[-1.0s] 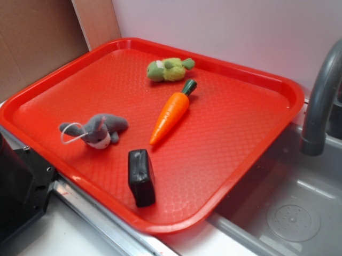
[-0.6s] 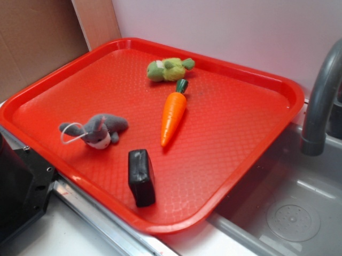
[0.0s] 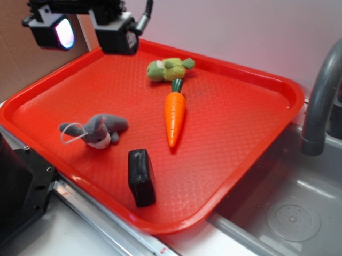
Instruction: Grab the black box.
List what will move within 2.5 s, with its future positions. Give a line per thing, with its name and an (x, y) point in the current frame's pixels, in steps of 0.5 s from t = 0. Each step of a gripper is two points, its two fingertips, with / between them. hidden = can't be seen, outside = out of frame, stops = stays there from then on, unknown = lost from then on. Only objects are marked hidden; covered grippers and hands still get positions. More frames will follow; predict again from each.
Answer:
black box: (141, 178) (141, 178) (141, 178) (139, 174) (137, 171) (136, 168)
robot's right gripper: (75, 56)/(124, 59) (75, 57)/(124, 60) (89, 123)/(139, 126) (124, 158)/(173, 161) (133, 188)/(183, 197) (131, 198)/(168, 209)

